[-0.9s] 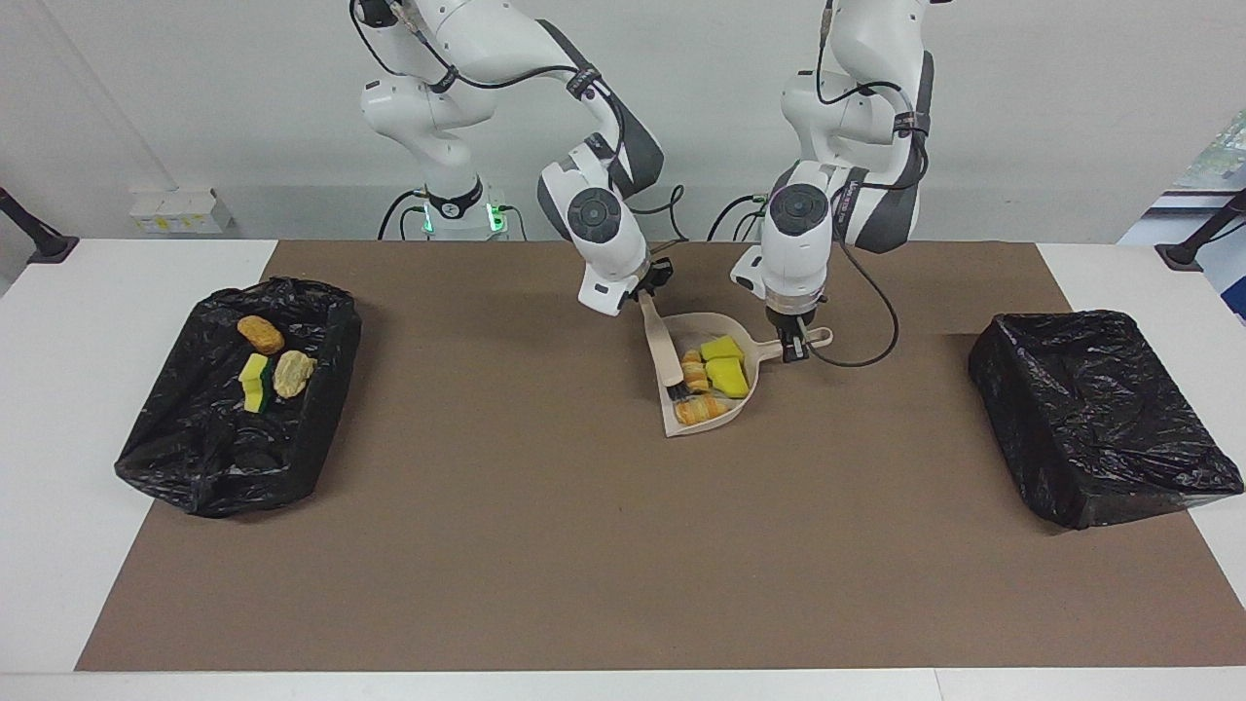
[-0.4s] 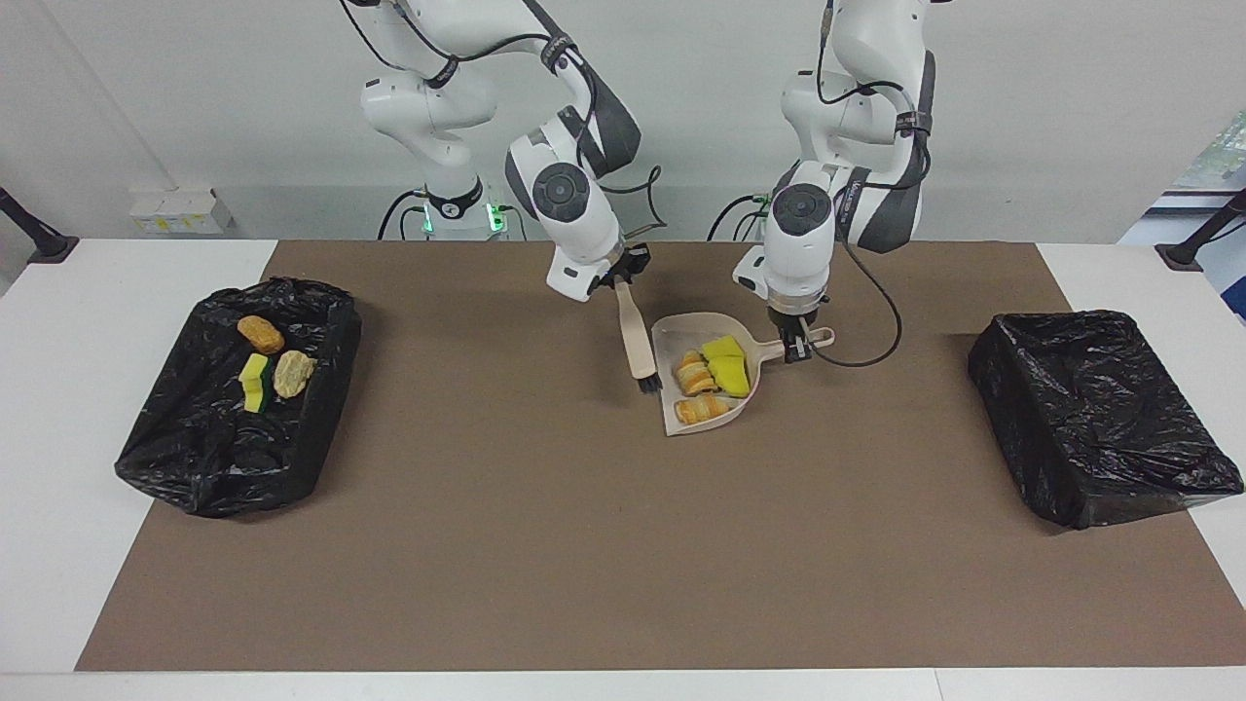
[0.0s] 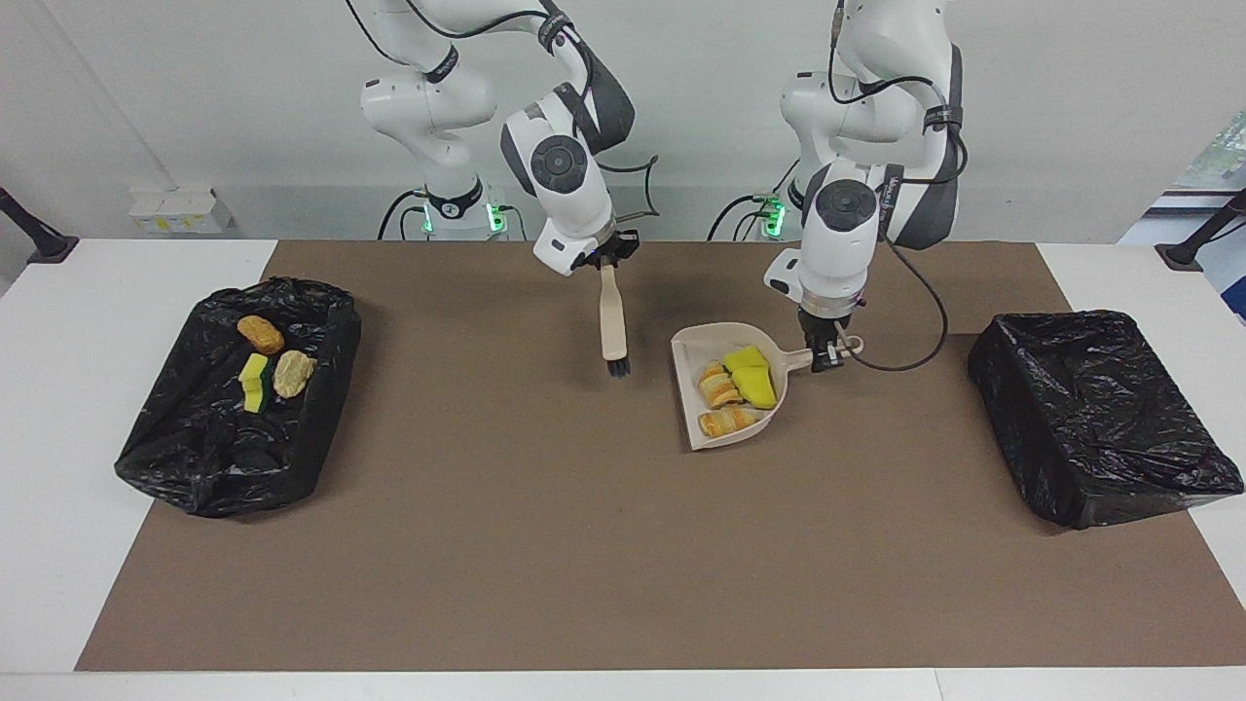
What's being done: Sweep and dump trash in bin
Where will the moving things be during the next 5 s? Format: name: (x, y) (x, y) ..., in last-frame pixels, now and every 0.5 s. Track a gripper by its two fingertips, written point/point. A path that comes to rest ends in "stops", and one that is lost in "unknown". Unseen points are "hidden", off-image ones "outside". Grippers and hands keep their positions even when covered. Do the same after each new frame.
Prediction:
beige hand brush: (611, 313) (644, 273) stops
beige dustpan: (740, 382) (828, 384) (987, 369) (1087, 353) (1158, 344) (1181, 347) (1199, 347) (1172, 346) (1052, 389) (891, 453) (789, 485)
small yellow sponge piece: (746, 360) (832, 362) (982, 345) (1079, 327) (1146, 315) (1126, 320) (1065, 338) stops
large yellow sponge piece: (753, 386) (845, 387) (1011, 369) (1115, 348) (1184, 336) (1157, 352) (1097, 383) (1123, 378) stops
croissant piece: (718, 384) (804, 386) (966, 372) (1069, 357) (1138, 349) (1114, 360) (1060, 376) (1063, 376) hidden (1063, 376) (1063, 376)
croissant piece: (726, 421) (820, 423) (999, 409) (1109, 392) (1182, 384) (1150, 400) (1069, 421) (1067, 421) hidden (1067, 421) (1067, 421)
robot's left gripper: (811, 357)/(817, 371) (911, 356)/(919, 371) (1065, 332)/(1081, 346) (1188, 304)/(1209, 317) outside outside outside outside (1148, 325)/(1166, 340) (928, 379)/(947, 389) (785, 403)/(804, 407)
robot's right gripper: (601, 269)/(614, 267) (633, 237)/(646, 236) (633, 246)/(646, 245) (628, 251)/(655, 249) (574, 267)/(625, 261) (539, 275)/(594, 269) (454, 303)/(514, 292) (323, 311)/(386, 309) (274, 256)/(342, 257) (276, 238)/(345, 239) (269, 246)/(339, 248)

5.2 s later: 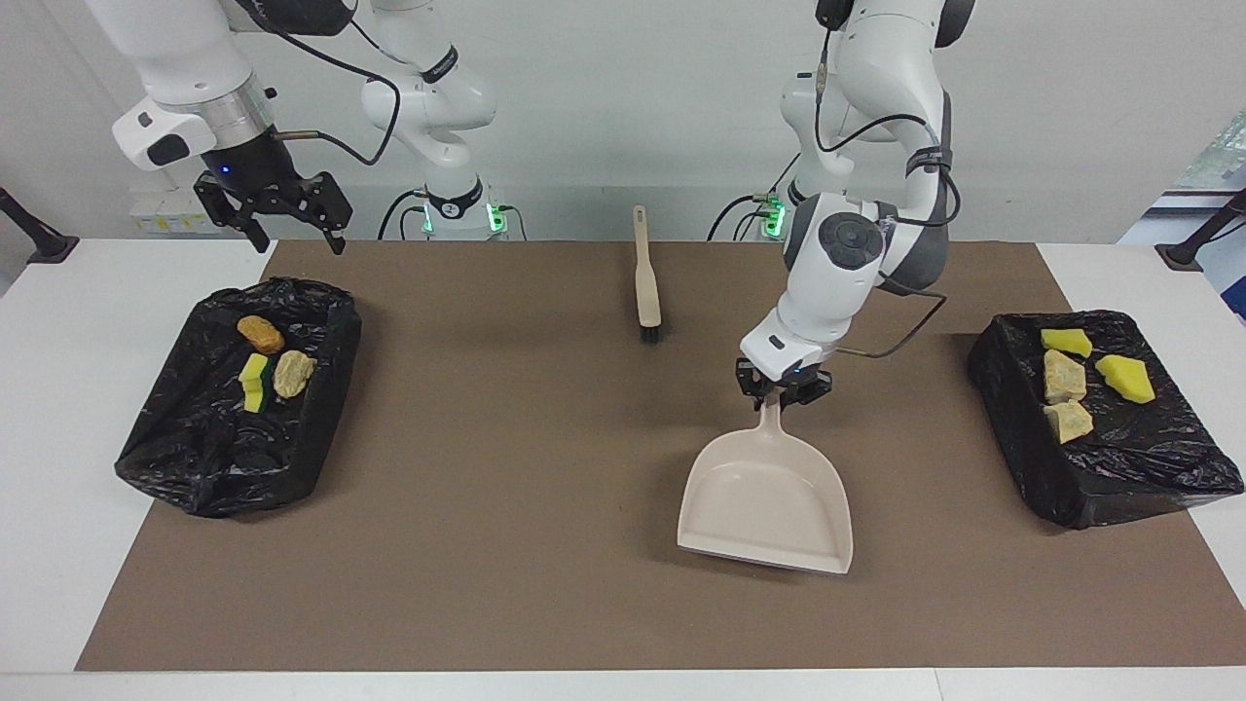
beige dustpan: (765, 491) (715, 487) (699, 487) stops
robot's left gripper: (759, 408)/(778, 411) (708, 406)/(726, 408) (687, 413)/(705, 414) (669, 408)/(710, 410) (737, 411)/(793, 410) (826, 366)/(883, 368) (884, 298)/(945, 304) (941, 268)/(1009, 273) (976, 270)/(1048, 274) (977, 264)/(1048, 268) (983, 240)/(1052, 242)

